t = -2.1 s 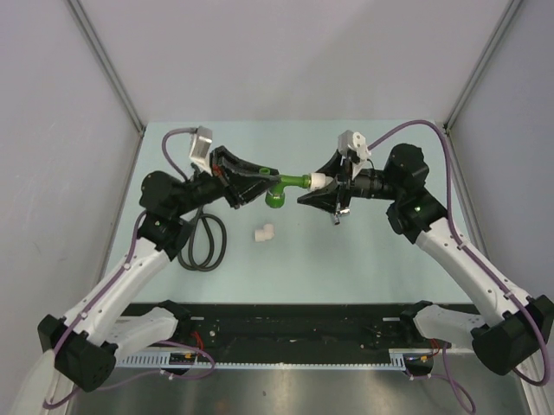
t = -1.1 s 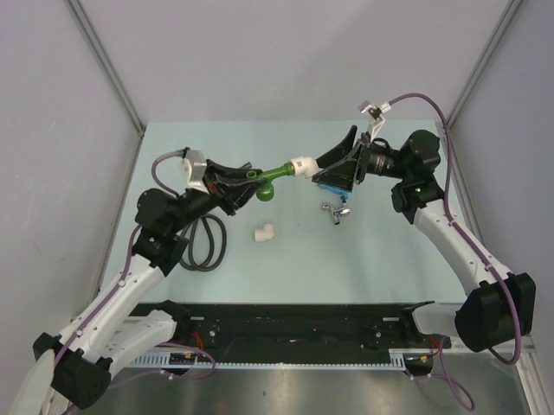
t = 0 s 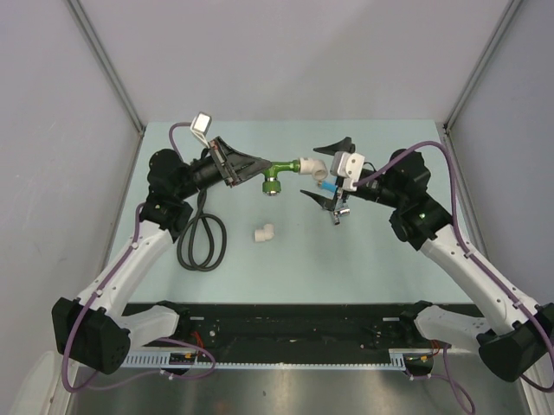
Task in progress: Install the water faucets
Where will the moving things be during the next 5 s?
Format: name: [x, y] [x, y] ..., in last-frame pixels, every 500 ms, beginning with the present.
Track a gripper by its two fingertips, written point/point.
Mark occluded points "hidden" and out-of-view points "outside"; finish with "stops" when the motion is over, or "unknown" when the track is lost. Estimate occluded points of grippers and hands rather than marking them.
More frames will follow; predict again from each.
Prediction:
green faucet: [279, 175] [279, 177] [275, 181] [264, 189] [262, 193] [258, 183] [267, 178] [280, 177] [283, 177] [277, 177] [271, 176]
white elbow fitting: [313, 169] [314, 171] [311, 173] [301, 173] [295, 172] [290, 163] [300, 160] [313, 163] [317, 172] [311, 171] [305, 165]
robot's left gripper: [269, 163]/[270, 162] [271, 164]/[272, 163] [268, 164]/[269, 165] [257, 178]/[259, 184] [256, 193]/[258, 200] [251, 181]/[254, 188] [258, 162]/[260, 164] [274, 162]/[275, 161] [278, 164]/[278, 163] [270, 160]/[271, 162] [260, 179]/[262, 186]
robot's right gripper: [301, 189]/[313, 150] [299, 179]/[304, 163] [295, 184]/[300, 167] [288, 186]/[286, 175] [286, 187]/[283, 184] [314, 165]/[311, 156] [315, 178]/[331, 143] [307, 182]/[324, 146] [303, 181]/[313, 155] [295, 189]/[297, 177] [292, 187]/[290, 180]

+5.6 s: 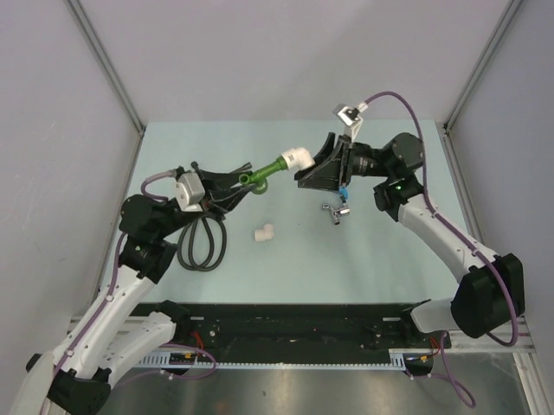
green faucet: [263, 175] [265, 170] [274, 170] [278, 174] [273, 187] [274, 195] [279, 190] [282, 176] [281, 176] [290, 167] [330, 151]
white elbow fitting: [298, 159] [300, 162] [309, 168] [315, 174] [311, 179] [311, 179] [316, 176] [322, 170] [319, 168] [327, 158] [362, 150]
robot's left gripper: [253, 174]/[256, 180] [247, 152]/[251, 154] [270, 158]/[271, 158] [272, 160]/[272, 160] [265, 168]/[266, 171] [254, 194]/[256, 201] [240, 164]/[256, 193] [267, 164]/[276, 179] [285, 172]/[286, 175] [271, 162]/[283, 182] [210, 148]/[239, 157]
robot's right gripper: [299, 182]/[295, 175] [324, 178]/[334, 149] [306, 191]/[318, 154] [297, 184]/[302, 169] [290, 191]/[292, 176] [290, 202]/[287, 190] [301, 191]/[301, 179] [299, 185]/[304, 172] [298, 183]/[302, 170] [296, 181]/[298, 169] [339, 151]/[348, 147]

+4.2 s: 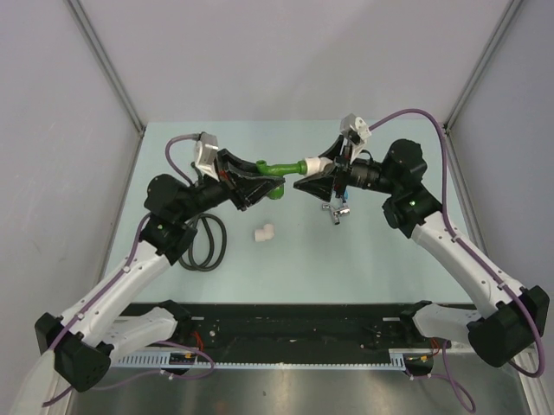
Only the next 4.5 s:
green faucet: [280, 176] [297, 161] [352, 144] [388, 137] [390, 144] [392, 151] stops
white elbow fitting: [319, 166] [333, 153] [381, 148] [411, 148] [411, 157] [411, 166] stops
robot's left gripper: [281, 171]/[283, 177] [255, 153]/[277, 175] [189, 161]/[220, 161] [189, 187]/[219, 184] [200, 198]/[228, 194] [197, 196]/[225, 192] [185, 189]/[215, 183] [167, 177]/[199, 170] [115, 165]/[154, 155] [82, 164]/[126, 152]
robot's right gripper: [295, 182]/[298, 169] [310, 168]/[314, 159] [367, 145]/[377, 146] [400, 153]/[409, 161] [400, 161]/[409, 170] [410, 161]/[428, 179] [441, 152]/[452, 175] [456, 125]/[481, 142] [454, 116]/[495, 123] [469, 114]/[517, 122]

